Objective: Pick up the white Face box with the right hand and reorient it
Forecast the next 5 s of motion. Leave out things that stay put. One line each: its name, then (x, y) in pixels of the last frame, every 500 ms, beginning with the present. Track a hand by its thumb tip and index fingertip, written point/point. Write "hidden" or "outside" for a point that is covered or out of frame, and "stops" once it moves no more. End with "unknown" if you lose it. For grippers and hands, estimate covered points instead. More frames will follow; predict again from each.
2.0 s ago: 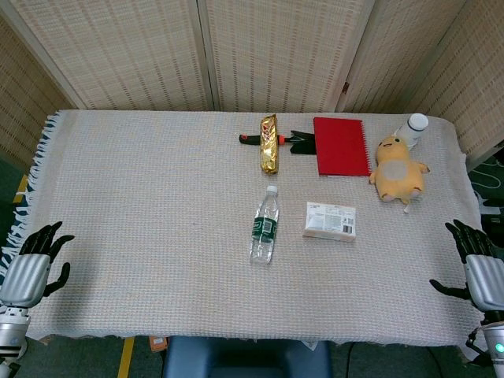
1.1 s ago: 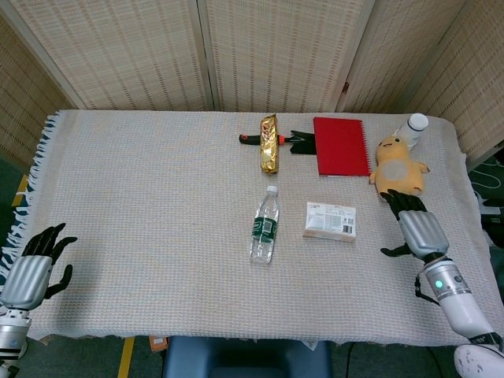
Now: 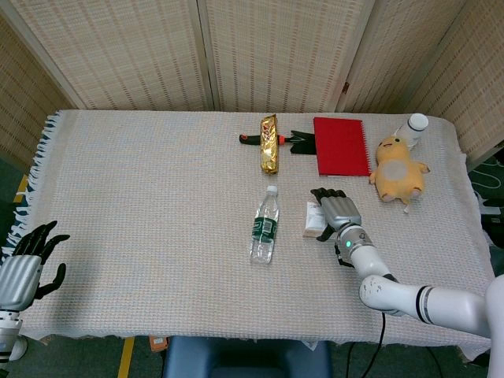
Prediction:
white Face tissue box: (330, 221) (330, 221) (330, 222) (331, 223) (316, 212) (322, 205) (313, 214) (313, 220) (317, 222) stops
right robot hand: (317, 239)/(311, 191) (316, 240)/(310, 195) (313, 240)/(308, 199) (311, 238)/(309, 204) (302, 223)/(306, 188) (317, 212)/(326, 178) (311, 222)/(319, 187) (313, 229)/(319, 194) (318, 233)/(320, 198) (318, 236)/(321, 193) (320, 238)/(321, 188)

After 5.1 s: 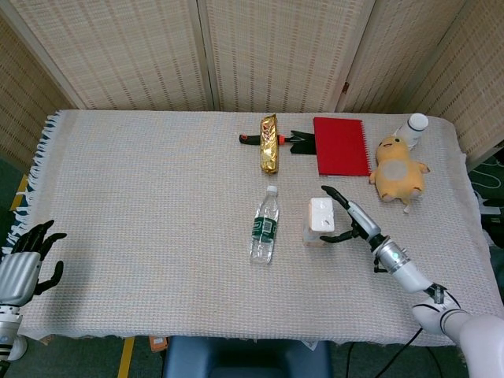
white Face tissue box: (318, 221) (318, 221) (318, 221) (318, 221) (318, 221) (319, 221) (316, 217) (312, 205) (310, 202) (311, 216) (312, 214)
right robot hand: (320, 238)/(321, 187) (320, 232)/(317, 176) (322, 232)/(311, 178) (319, 235)/(305, 185) (320, 235)/(307, 188) (320, 233)/(309, 194) (318, 229)/(310, 194) (319, 218)/(316, 183) (326, 215)/(326, 181) (325, 227)/(324, 195) (325, 228)/(325, 194)

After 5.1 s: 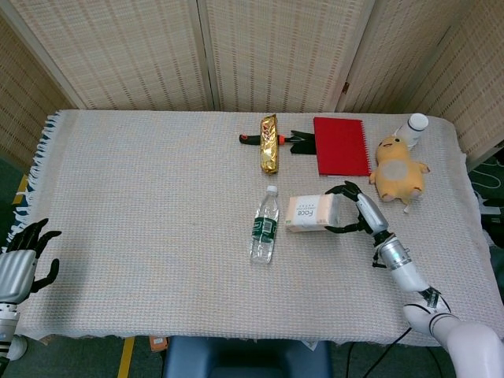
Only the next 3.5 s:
white Face tissue box: (313, 213) (316, 218) (321, 223) (324, 224) stops
right robot hand: (325, 228)/(325, 193) (331, 232)/(329, 200) (336, 237)/(333, 206) (339, 239)/(335, 208) (339, 238)/(336, 207) (340, 240)/(337, 203) (346, 239)/(342, 193) (376, 249)/(374, 196)

